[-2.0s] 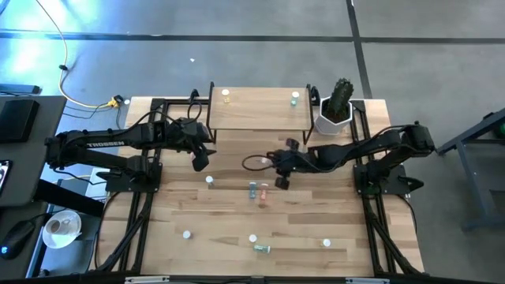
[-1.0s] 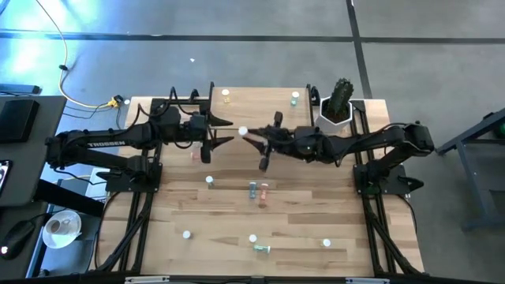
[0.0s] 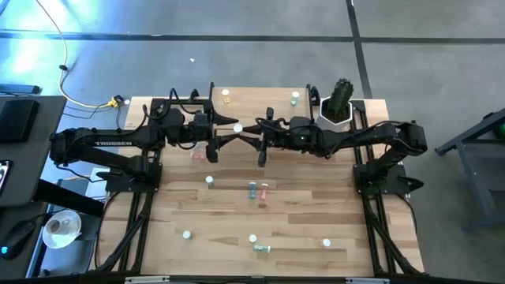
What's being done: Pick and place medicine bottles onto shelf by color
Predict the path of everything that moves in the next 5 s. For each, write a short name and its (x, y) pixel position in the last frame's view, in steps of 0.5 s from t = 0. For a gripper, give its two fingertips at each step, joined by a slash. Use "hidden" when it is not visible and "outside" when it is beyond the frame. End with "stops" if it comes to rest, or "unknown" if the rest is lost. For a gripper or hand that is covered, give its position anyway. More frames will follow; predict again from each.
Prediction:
pink medicine bottle with white cap: (238, 130) (238, 131) (238, 130) (237, 125) (236, 121) (234, 121) (231, 119) stops
robot's left gripper: (239, 121)/(240, 133) (239, 122)/(240, 134) (240, 127)/(240, 133) (239, 126)/(240, 131) (236, 117)/(237, 122) (232, 118)/(233, 122) stops
robot's right gripper: (238, 136)/(239, 131) (238, 136)/(239, 132) (238, 136)/(239, 132) (238, 140)/(239, 131) (248, 131)/(252, 119) (247, 105)/(251, 93) (233, 121)/(235, 109) (230, 122)/(232, 111) stops

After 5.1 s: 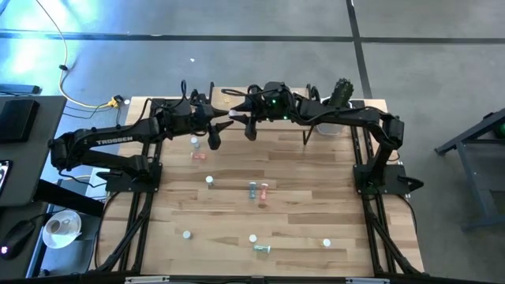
pink medicine bottle with white cap: (234, 116) (240, 94) (248, 92) (248, 92) (249, 91) (248, 95) stops
robot's left gripper: (231, 113)/(233, 122) (228, 111)/(232, 120) (225, 109)/(228, 118) (225, 108)/(228, 118) (225, 108)/(229, 118) (225, 108)/(228, 118) (225, 108)/(228, 118) (225, 108)/(228, 118) (224, 109)/(228, 119) (220, 125)/(223, 134) (202, 142)/(207, 149)
robot's right gripper: (231, 115)/(232, 110) (237, 94)/(238, 88) (244, 93)/(246, 88) (245, 94)/(247, 89) (245, 90)/(247, 86) (245, 95)/(247, 91) (244, 99)/(246, 94) (244, 99)/(247, 94) (245, 97)/(249, 89) (250, 101)/(254, 92) (254, 109)/(257, 99)

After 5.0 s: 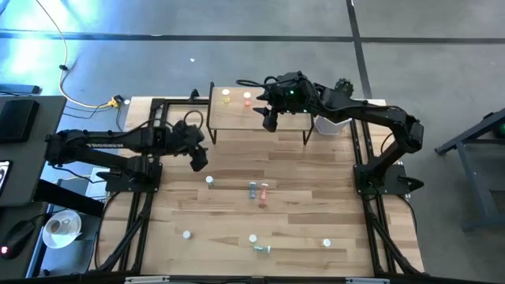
robot's left gripper: (203, 141)/(207, 149) (192, 146)/(198, 153) (188, 150)/(194, 156) (188, 146)/(195, 150) (188, 142)/(195, 147) (190, 141)/(197, 145) (192, 141)/(199, 145) (192, 141)/(197, 145) (194, 144)/(197, 146) (195, 146)/(198, 148) (195, 140)/(197, 143)

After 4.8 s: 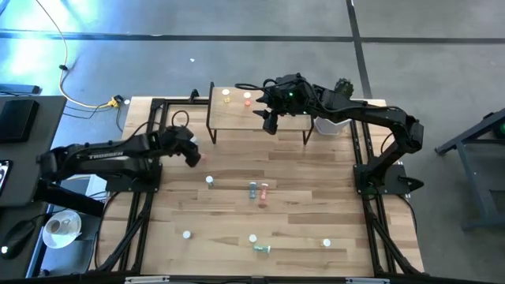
blue medicine bottle with white cap: (194, 142) (196, 135) (205, 142) (213, 149) (221, 155) (224, 153) (225, 150) hidden hidden hidden hidden
robot's left gripper: (194, 143)/(197, 146) (200, 137)/(202, 140) (208, 145)/(209, 149) (219, 155)/(219, 159) (223, 157)/(224, 161) (230, 154)/(231, 158) (231, 146)/(232, 151) (235, 147)/(236, 151) (238, 149)/(238, 153) (237, 147)/(238, 151) (237, 144)/(237, 149)
robot's right gripper: (254, 111)/(256, 102) (253, 114)/(255, 104) (249, 125)/(251, 115) (241, 143)/(241, 133) (228, 154)/(227, 144) (225, 154)/(225, 144) (227, 147)/(227, 136) (232, 151)/(232, 140) stops

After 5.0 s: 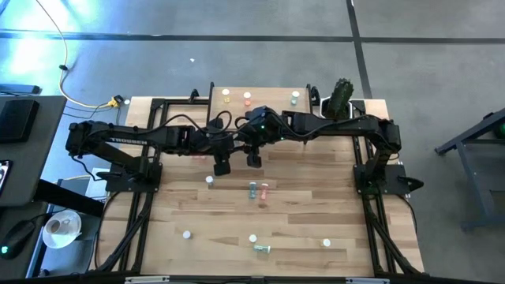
blue medicine bottle with white cap: hidden hidden (264, 105) (281, 90) (277, 96) (273, 97) stops
robot's left gripper: (237, 144)/(237, 149) (234, 136)/(236, 147) (227, 129)/(230, 140) (218, 124)/(221, 135) (217, 132)/(220, 142) stops
robot's right gripper: (234, 148)/(234, 142) (239, 135)/(240, 129) (258, 104)/(259, 98) (282, 91)/(284, 84) (276, 94)/(279, 89) (267, 92)/(270, 88) (265, 98)/(268, 95) stops

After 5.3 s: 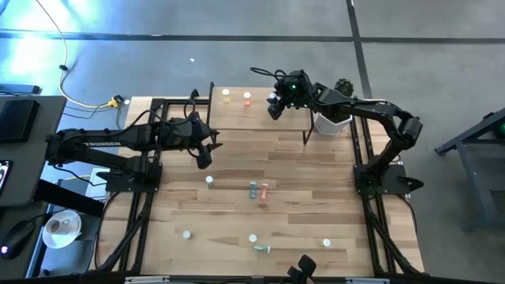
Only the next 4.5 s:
robot's left gripper: (219, 134)/(222, 143) (219, 134)/(222, 144) (215, 139)/(218, 148) (208, 155)/(211, 164) (200, 170)/(203, 180) (200, 179)/(203, 187) (201, 180)/(204, 188) (204, 178)/(207, 186) (208, 178)/(211, 186) (211, 177)/(214, 184)
robot's right gripper: (268, 100)/(273, 94) (271, 97)/(277, 91) (269, 113)/(274, 105) (265, 133)/(268, 125) (264, 146)/(267, 137) (261, 143)/(265, 135) stops

